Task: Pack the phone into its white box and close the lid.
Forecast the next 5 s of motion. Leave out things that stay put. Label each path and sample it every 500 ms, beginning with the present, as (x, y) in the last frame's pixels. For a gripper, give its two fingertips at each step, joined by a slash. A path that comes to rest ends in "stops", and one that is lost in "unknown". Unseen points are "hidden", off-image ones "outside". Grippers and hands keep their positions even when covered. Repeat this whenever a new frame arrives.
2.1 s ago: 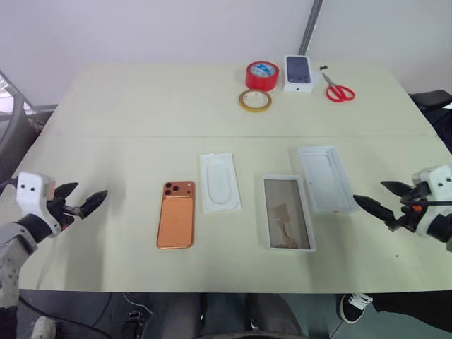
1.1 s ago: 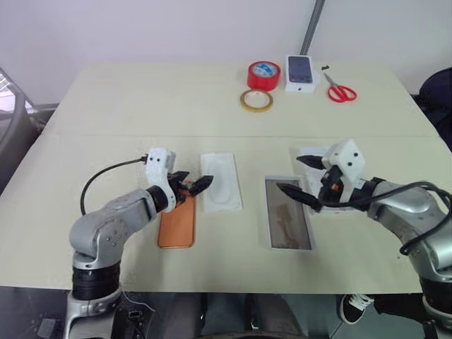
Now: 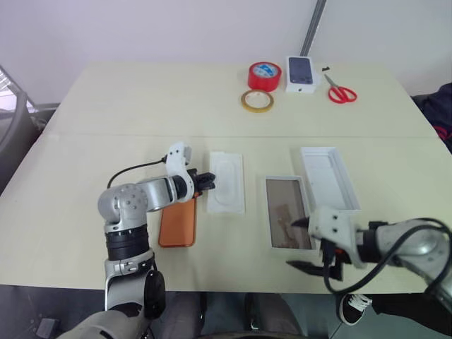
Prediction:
white molded insert tray: (226, 182) (208, 165) (211, 163) (225, 168) (233, 179) (235, 185) (236, 188) (237, 191) (237, 194) stops
white box base with brown interior: (287, 213) (282, 203) (256, 196) (239, 191) (238, 191) (237, 191) (237, 192) (237, 194) stops
left gripper: (215, 176)/(215, 186) (195, 160)/(193, 165) (198, 159)/(196, 163) (212, 163)/(209, 169) (206, 169)/(198, 169) (191, 171)/(177, 163) (181, 183)/(166, 171) (170, 184)/(155, 173) (148, 185)/(127, 177) (161, 196)/(143, 193) (174, 207)/(158, 208)
right gripper: (286, 262)/(290, 225) (274, 239)/(276, 234) (265, 225)/(270, 208) (266, 213)/(275, 181) (253, 195)/(258, 175) (235, 175)/(235, 169) (229, 178)/(229, 175) (229, 178)/(229, 175) (225, 179)/(225, 177) (214, 192)/(214, 189) (203, 205)/(203, 202)

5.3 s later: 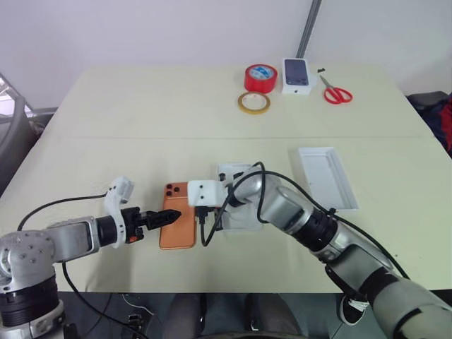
orange phone: (179, 215) (178, 214) (177, 214) (174, 206) (232, 189) (237, 193) (245, 195) (253, 196) (273, 204) (296, 216) (299, 218)
white molded insert tray: (239, 196) (239, 196) (239, 196) (239, 196) (239, 196) (239, 196) (246, 197) (253, 198) (273, 206) (296, 217) (299, 219)
white box base with brown interior: (239, 197) (239, 197) (239, 197) (239, 197) (239, 197) (239, 197) (246, 198) (254, 199) (273, 206) (296, 218) (299, 220)
white box lid with orange phone picture: (327, 179) (327, 179) (327, 179) (327, 179) (327, 179) (327, 179) (331, 181) (334, 182) (341, 185) (341, 181) (339, 173)
left gripper: (182, 213)/(167, 218) (192, 212)/(176, 217) (181, 211)/(174, 216) (172, 203)/(168, 207) (229, 185)/(225, 189) (246, 182)/(230, 188) (244, 186)/(233, 191) (241, 191)/(235, 194) (253, 200)/(251, 202) (273, 213)/(271, 215) (265, 210)/(263, 212)
right gripper: (197, 213)/(197, 209) (196, 213)/(196, 209) (195, 213)/(195, 209) (198, 188)/(198, 185) (272, 174)/(273, 172) (276, 176)/(277, 174) (277, 185)/(277, 183) (278, 195)/(278, 192) (292, 208)/(292, 206) (317, 216)/(317, 213) (322, 201)/(325, 200)

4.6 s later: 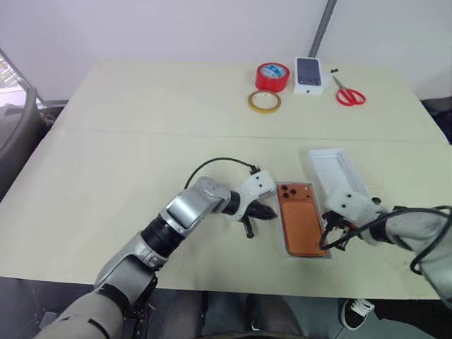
white box lid with orange phone picture: (340, 181) (339, 171) (338, 161) (319, 153) (304, 176) (290, 198) (285, 213) (293, 216) (302, 220) (302, 217) (301, 213)
left gripper: (277, 215)/(275, 218) (262, 208)/(260, 210) (247, 201)/(246, 203) (233, 182)/(230, 185) (244, 183)/(242, 186) (256, 185)/(254, 188) (252, 189)/(250, 192) (264, 205)/(262, 207) (275, 218)/(274, 220) (277, 214)/(275, 216) (276, 210)/(275, 212)
right gripper: (322, 218)/(322, 215) (322, 196)/(325, 197) (323, 175)/(329, 178) (310, 157)/(314, 160) (313, 171)/(315, 172) (315, 185)/(317, 183) (315, 206)/(315, 198) (317, 209)/(317, 204) (321, 213)/(321, 209) (322, 211)/(322, 207) (322, 209)/(322, 206)

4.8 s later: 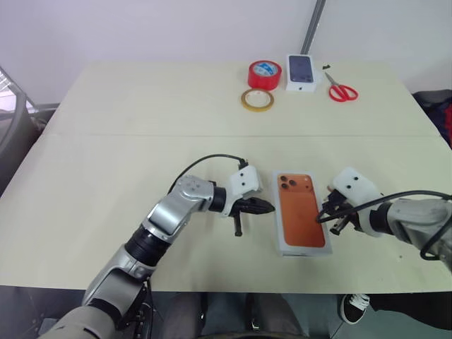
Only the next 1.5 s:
left gripper: (275, 208)/(274, 210) (278, 213)/(276, 215) (274, 203)/(273, 205) (276, 186)/(275, 189)
right gripper: (322, 208)/(322, 204) (321, 210)/(322, 208) (328, 210)/(328, 207) (335, 205)/(336, 203)

